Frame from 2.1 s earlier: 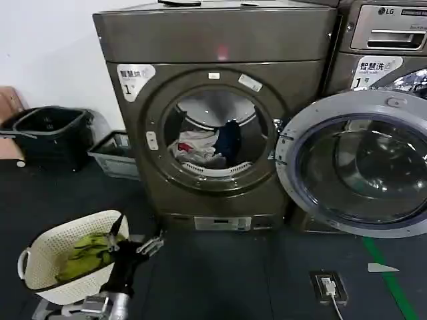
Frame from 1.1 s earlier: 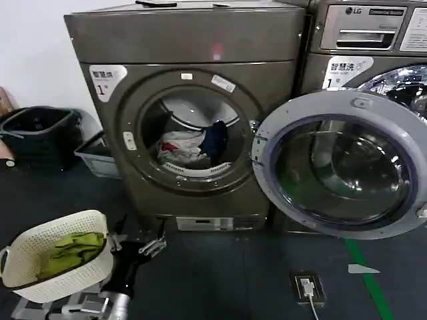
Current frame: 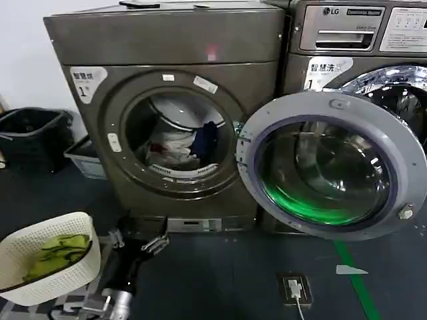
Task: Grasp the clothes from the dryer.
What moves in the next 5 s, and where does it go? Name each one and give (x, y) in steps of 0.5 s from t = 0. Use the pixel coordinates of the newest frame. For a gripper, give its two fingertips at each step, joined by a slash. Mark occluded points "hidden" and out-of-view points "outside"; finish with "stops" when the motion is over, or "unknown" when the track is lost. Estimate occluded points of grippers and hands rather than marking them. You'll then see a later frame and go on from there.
white garment with red patch: (173, 150) (171, 157) (167, 163) (166, 172) (163, 180) (161, 190) (160, 201) (160, 209) (159, 213) stops
robot's left gripper: (131, 207)/(160, 210) (130, 207)/(159, 210) (129, 206)/(158, 209) (128, 204)/(157, 207) (129, 203)/(158, 206) (128, 204)/(157, 206) (127, 203)/(157, 206) (128, 201)/(157, 203) (131, 186)/(158, 187) (147, 159)/(169, 160) (156, 143)/(175, 144)

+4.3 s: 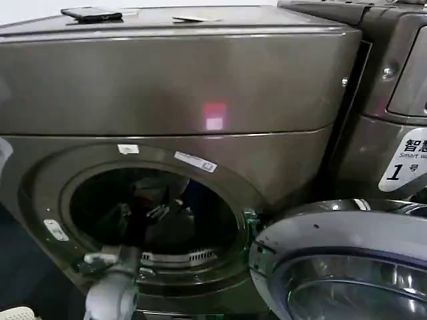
white garment with red patch: (159, 213) (159, 213) (159, 213) (159, 213) (159, 213) (160, 214) (160, 215) (161, 215) (176, 208) (183, 200) (184, 195)
robot's left gripper: (140, 170)/(164, 170) (153, 147)/(173, 148) (167, 141)/(185, 146) (190, 159)/(198, 174) (167, 178)/(167, 195) (162, 184)/(161, 201) (160, 196)/(160, 196) (165, 196)/(165, 196) (184, 175)/(184, 175) (193, 141)/(193, 141) (172, 129)/(172, 129)

